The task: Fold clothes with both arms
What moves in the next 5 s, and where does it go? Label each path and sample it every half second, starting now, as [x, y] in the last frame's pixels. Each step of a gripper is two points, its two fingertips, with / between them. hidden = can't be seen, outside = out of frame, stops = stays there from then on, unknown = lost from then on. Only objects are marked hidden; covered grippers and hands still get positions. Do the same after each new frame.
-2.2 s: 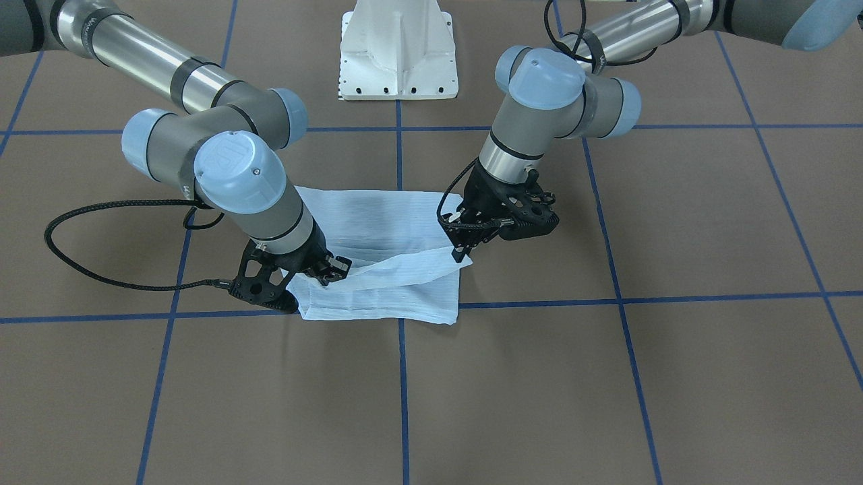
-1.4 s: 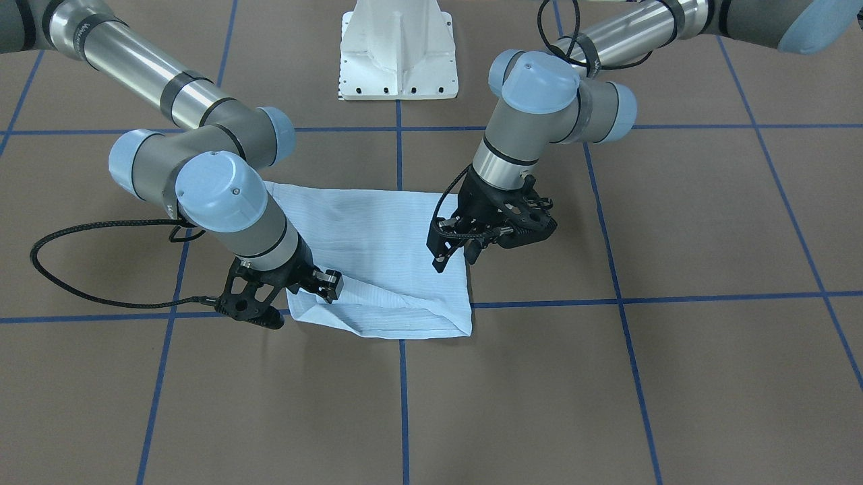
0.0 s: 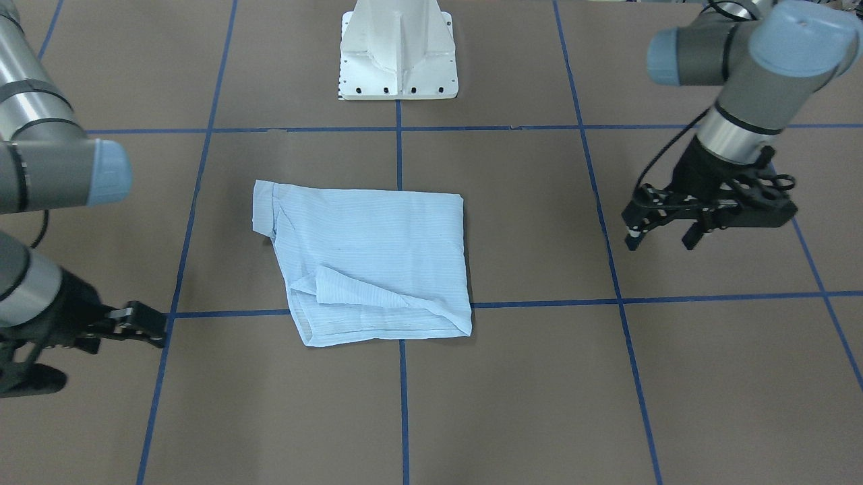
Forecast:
robot's left gripper: [683, 247]/[631, 247] [861, 254]/[797, 247] outside outside outside outside outside outside stops
robot's right gripper: [164, 341]/[102, 347] outside outside outside outside outside outside outside outside outside outside

